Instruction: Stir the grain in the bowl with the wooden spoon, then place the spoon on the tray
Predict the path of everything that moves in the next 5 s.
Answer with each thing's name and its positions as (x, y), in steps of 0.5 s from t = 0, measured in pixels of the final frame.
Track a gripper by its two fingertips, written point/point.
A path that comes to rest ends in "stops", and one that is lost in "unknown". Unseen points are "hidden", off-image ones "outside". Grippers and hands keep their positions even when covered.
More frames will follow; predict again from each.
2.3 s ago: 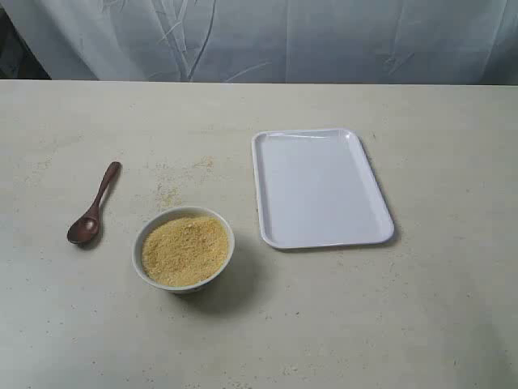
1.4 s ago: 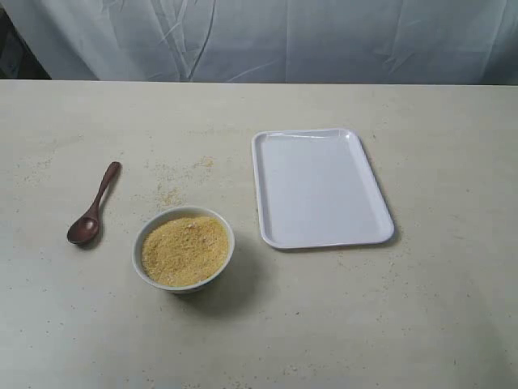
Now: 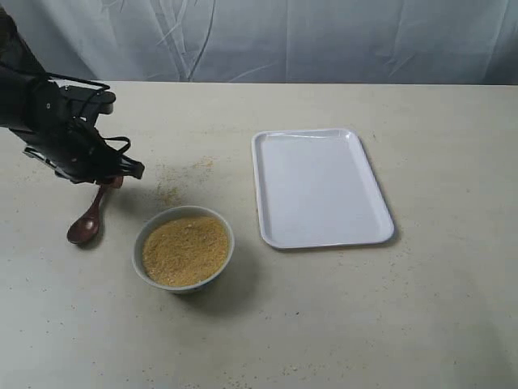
wooden spoon: (93, 208) (85, 182) (78, 157) (102, 175) (134, 204) (167, 233) (170, 232) (170, 232) (169, 232) (156, 238) (152, 243)
robot's left gripper: (95, 177)/(122, 183) (105, 184)/(115, 186) (92, 134)/(102, 136) (171, 114)/(181, 114) (185, 170)/(194, 170) (178, 194)/(187, 193) (170, 195)/(195, 192) (187, 111)/(187, 111) (206, 189)/(206, 189) (145, 200)/(145, 201) (109, 194)/(110, 194)

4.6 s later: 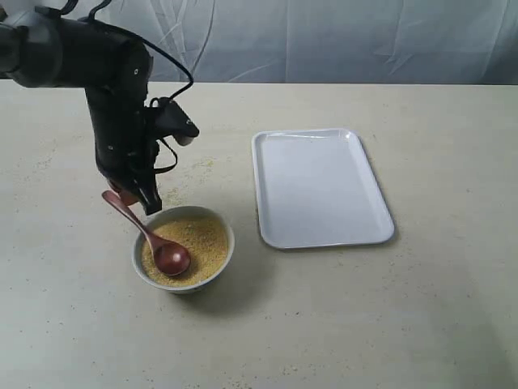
wooden spoon: (153, 240) (151, 244) (152, 244) (153, 244) (153, 244) (153, 244) (155, 236) (157, 228) (157, 213) (160, 199) (165, 201)
robot's left gripper: (135, 201)/(135, 202) (106, 170)/(106, 170) (10, 49)/(10, 49) outside (47, 201)/(65, 170) (92, 213)/(107, 182) (130, 204)/(143, 176) (142, 187)/(143, 183) (141, 139)/(142, 137) (182, 155)/(185, 155) (169, 106)/(172, 107)

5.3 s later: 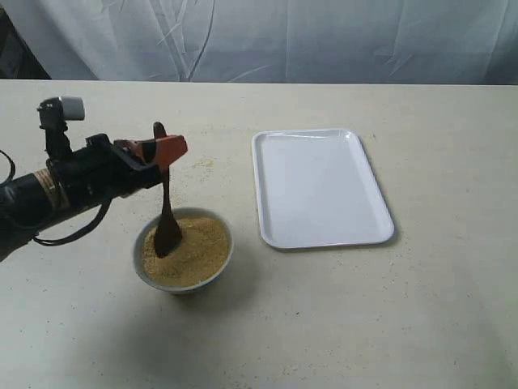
wooden spoon: (166, 203) (172, 202) (177, 201) (177, 198) (171, 192) (166, 186) (163, 157) (204, 135) (311, 179) (303, 191) (300, 186)
robot's left gripper: (183, 144)/(186, 144) (178, 116)/(181, 116) (197, 146)/(200, 146) (180, 112)/(183, 111) (195, 150)/(198, 150) (176, 123)/(179, 122) (175, 97)/(178, 97) (210, 31)/(213, 28) (319, 130)/(322, 126) (283, 154)/(315, 141) (277, 140)/(311, 139)

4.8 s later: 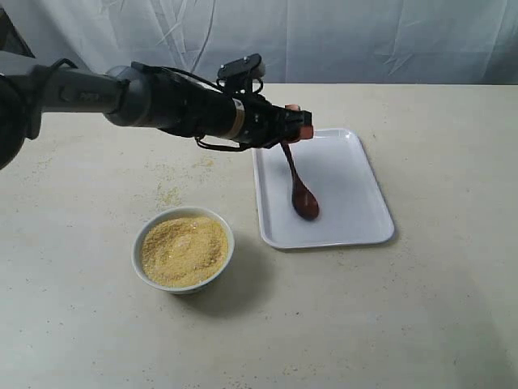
robot's left gripper: (280, 138)/(314, 132) (277, 138)/(311, 134) (256, 77)/(265, 75) outside outside outside outside outside outside outside outside

